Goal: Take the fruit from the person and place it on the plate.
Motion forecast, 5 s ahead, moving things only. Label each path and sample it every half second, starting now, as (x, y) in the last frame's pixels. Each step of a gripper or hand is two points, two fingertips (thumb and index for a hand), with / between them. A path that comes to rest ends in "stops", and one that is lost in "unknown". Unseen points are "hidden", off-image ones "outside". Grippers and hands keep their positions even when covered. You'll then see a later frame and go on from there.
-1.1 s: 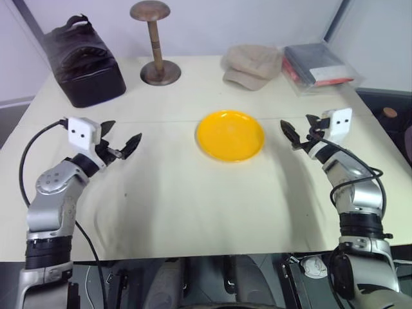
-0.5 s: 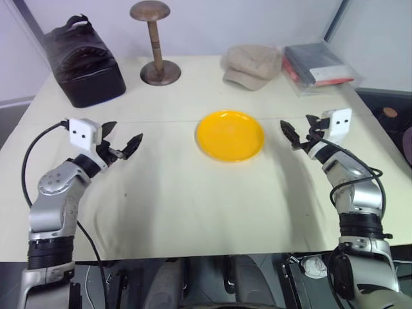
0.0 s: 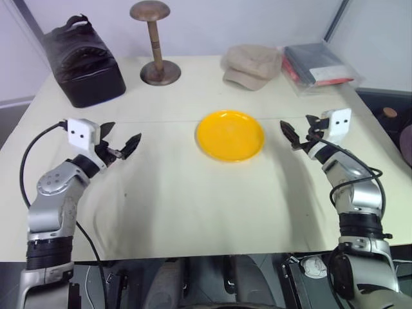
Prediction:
yellow star fruit: hidden hidden (224, 82) (184, 107) (183, 108) (180, 108) (180, 108) (186, 110) (214, 125) (233, 127) (243, 126)
left gripper: (115, 122)/(142, 133) (115, 122)/(141, 133) (115, 125)/(140, 135) (117, 123)/(142, 134) (134, 109)/(157, 123) (165, 103)/(183, 119) (173, 108)/(187, 121) (181, 112)/(189, 121) (208, 123)/(214, 132) (199, 99)/(212, 115) (182, 73)/(203, 95)
right gripper: (280, 120)/(306, 115) (279, 120)/(305, 115) (279, 121)/(304, 115) (274, 128)/(297, 119) (259, 144)/(274, 130) (255, 142)/(272, 128) (256, 139)/(274, 125) (255, 139)/(275, 126) (253, 143)/(273, 132) (255, 144)/(275, 132) (256, 142)/(277, 131)
human hand: outside outside (231, 71)/(210, 69) (191, 101)/(174, 89) (188, 102)/(174, 89) (185, 101)/(172, 88) (190, 97)/(177, 85) (206, 78)/(194, 72) outside outside outside

